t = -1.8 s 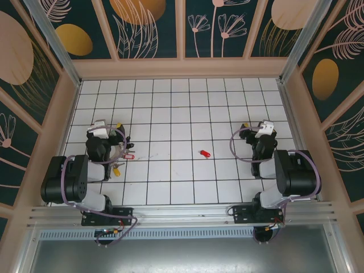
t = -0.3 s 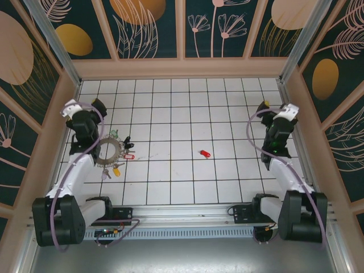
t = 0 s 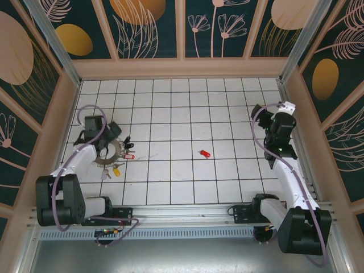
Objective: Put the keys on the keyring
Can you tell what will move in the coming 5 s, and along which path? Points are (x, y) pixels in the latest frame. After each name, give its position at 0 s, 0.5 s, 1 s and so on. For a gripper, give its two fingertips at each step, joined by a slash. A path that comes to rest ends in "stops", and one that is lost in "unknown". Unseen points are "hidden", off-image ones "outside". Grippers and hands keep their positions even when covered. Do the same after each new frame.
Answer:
large metal keyring with keys: (108, 153) (108, 152) (109, 152) (113, 152) (158, 154) (167, 149) (171, 147) stops
robot's left gripper: (98, 140)/(114, 129) (115, 154)/(130, 144) (109, 147)/(125, 138) (118, 148)/(133, 139) (165, 147)/(177, 138) (164, 125)/(177, 118) (135, 137)/(149, 131) (135, 147)/(150, 142) (136, 147)/(150, 142) stops
robot's right gripper: (261, 106)/(280, 114) (253, 116)/(272, 123) (252, 116)/(271, 124) (251, 116)/(270, 124) (248, 118)/(266, 127) (215, 139)/(222, 141) (182, 151)/(184, 151) (182, 153)/(186, 154) (184, 153)/(186, 154) (185, 152)/(188, 152) (187, 150)/(189, 150)

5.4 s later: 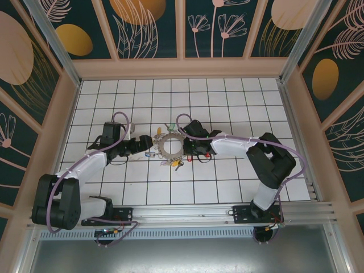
large metal keyring with keys: (172, 147) (172, 147) (171, 147) (170, 147) (172, 148) (174, 149) (166, 149) (166, 155) (170, 159) (172, 161) (171, 162)
robot's left gripper: (138, 147)/(152, 143) (139, 147)/(152, 142) (139, 146)/(153, 141) (140, 146)/(153, 141) (141, 130)/(153, 130) (149, 125)/(154, 136) (161, 140)/(162, 145) (162, 139)/(163, 145) (162, 143)/(163, 152) (160, 141)/(162, 152) (164, 145)/(164, 154)
robot's right gripper: (187, 150)/(188, 150) (186, 151)/(188, 151) (186, 151)/(187, 151) (186, 151)/(186, 151) (180, 143)/(180, 143) (174, 133)/(174, 133) (173, 139)/(173, 139) (168, 144)/(168, 144) (168, 145)/(168, 145) (170, 147)/(170, 147) (168, 149)/(168, 149)

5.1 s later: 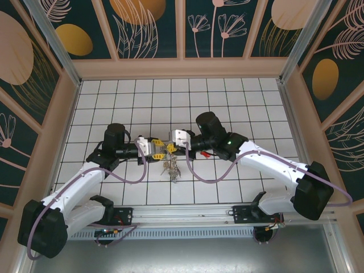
large metal keyring with keys: (171, 163) (173, 162) (174, 161) (176, 161) (179, 161) (182, 166) (184, 167) stops
robot's left gripper: (164, 146)/(165, 155) (165, 145)/(166, 150) (165, 147)/(165, 147) (165, 138)/(165, 139) (164, 136)/(164, 137) (165, 138)/(167, 149) (160, 137)/(164, 146) (147, 135)/(158, 147) (141, 135)/(154, 143) stops
robot's right gripper: (168, 149)/(168, 149) (168, 149)/(168, 149) (169, 149)/(169, 149) (175, 151)/(175, 151) (179, 147)/(179, 147) (178, 146)/(178, 146) (191, 141)/(194, 133) (205, 156)/(207, 148) (205, 172)/(205, 163) (204, 134)/(212, 126) (204, 128)/(210, 131)

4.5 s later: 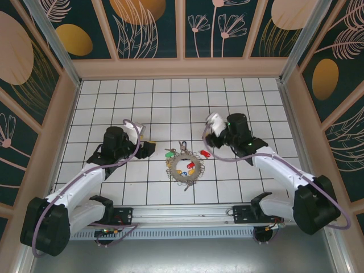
large metal keyring with keys: (185, 167) (185, 167) (185, 167) (185, 167) (184, 167) (170, 165) (162, 164) (162, 164) (162, 164) (165, 160) (181, 143)
robot's left gripper: (143, 137)/(155, 143) (141, 137)/(153, 143) (140, 137)/(152, 143) (146, 140)/(156, 148) (152, 142)/(159, 153) (135, 133)/(147, 140) (139, 134)/(150, 141) (140, 138)/(149, 147) (133, 132)/(146, 137) stops
robot's right gripper: (203, 135)/(211, 127) (205, 127)/(210, 130) (194, 150)/(199, 153) (203, 167)/(208, 169) (201, 172)/(208, 174) (177, 169)/(184, 169) (184, 161)/(189, 157) (183, 176)/(185, 166) (156, 183)/(157, 171) (161, 174)/(164, 161) (182, 149)/(188, 139)

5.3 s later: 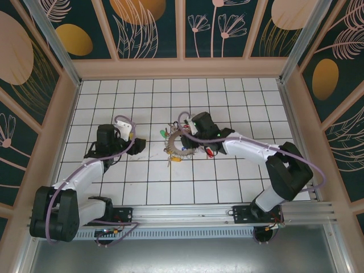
robot's right gripper: (184, 140)/(192, 136) (195, 155)/(202, 152) (190, 158)/(194, 149) (187, 158)/(192, 151) (198, 147)/(204, 141) (187, 153)/(193, 148) (186, 152)/(193, 148) (193, 150)/(197, 148) (195, 147)/(197, 146) (193, 147)/(198, 144) (193, 150)/(199, 147)

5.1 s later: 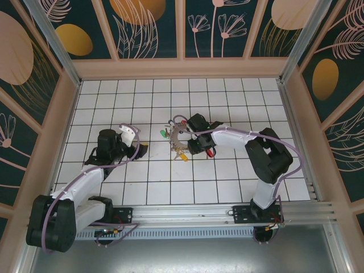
robot's right gripper: (193, 149)/(199, 147) (193, 149)/(199, 147) (195, 147)/(199, 146) (194, 144)/(197, 143) (192, 142)/(199, 139) (193, 145)/(198, 143) (193, 144)/(197, 142) (194, 142)/(198, 141) (197, 138)/(201, 136) stops

